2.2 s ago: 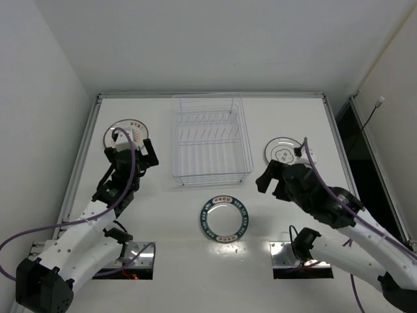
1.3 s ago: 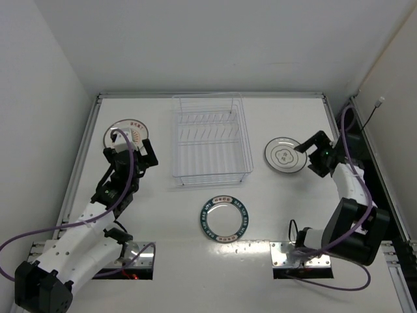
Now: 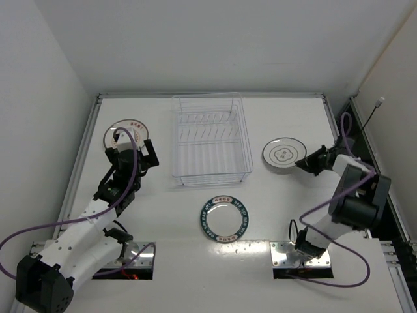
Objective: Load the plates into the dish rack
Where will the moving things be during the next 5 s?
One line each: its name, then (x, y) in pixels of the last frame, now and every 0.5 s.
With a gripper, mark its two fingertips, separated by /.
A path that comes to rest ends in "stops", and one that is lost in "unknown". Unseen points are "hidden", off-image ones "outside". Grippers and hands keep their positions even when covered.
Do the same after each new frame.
white plate with thin black rim: (285, 153) (276, 118) (255, 103) (242, 115) (234, 118) stops
right gripper: (295, 162)/(296, 165) (285, 129)/(287, 131) (261, 111)/(264, 113) (244, 117)/(248, 120) (236, 130)/(240, 133) (252, 165)/(257, 177) (242, 199)/(250, 208) (240, 211)/(247, 219) (252, 216)/(256, 221) (243, 210)/(247, 218) (242, 216)/(244, 219)

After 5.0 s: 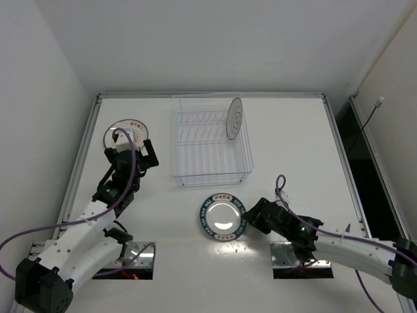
green-rimmed plate: (223, 217) (215, 215) (204, 220) (205, 193) (233, 124) (235, 105) (225, 114) (225, 113) hidden (229, 119) (229, 119)
left gripper: (107, 149)/(147, 140) (107, 149)/(147, 140) (107, 149)/(147, 140) (106, 149)/(146, 140) (106, 149)/(146, 140) (107, 149)/(147, 140) (108, 149)/(148, 140) (109, 149)/(149, 141) (109, 149)/(149, 141) (109, 150)/(149, 141) (116, 147)/(146, 141)
right gripper: (242, 216)/(244, 219) (234, 217)/(236, 219) (222, 222)/(224, 224) (212, 208)/(214, 212) (236, 138)/(238, 142) (237, 109)/(240, 112) (222, 115)/(226, 116) (222, 115)/(225, 116) (221, 109)/(231, 106) (225, 124)/(244, 117) (245, 172)/(259, 178)

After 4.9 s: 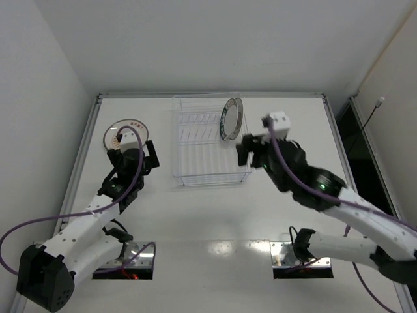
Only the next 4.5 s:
plate with orange pattern: (126, 136) (126, 136) (125, 136) (115, 141) (133, 141) (168, 97) (222, 104) (221, 110) (218, 117) (221, 117)
left gripper: (109, 150)/(149, 141) (130, 139)/(140, 142) (130, 124)/(132, 134) (134, 130)/(135, 135) (139, 129)/(141, 132) (171, 95)/(175, 93) (221, 97)/(222, 95) (221, 102)/(221, 99) (226, 106)/(210, 89) (195, 129)/(182, 118)
right gripper: (241, 164)/(255, 166) (255, 193)/(269, 207) (263, 201)/(279, 217) (275, 201)/(293, 220) (286, 200)/(303, 221) (288, 203)/(305, 224) (286, 209)/(300, 228) (283, 211)/(297, 230) (283, 213)/(297, 231) (285, 210)/(300, 229)

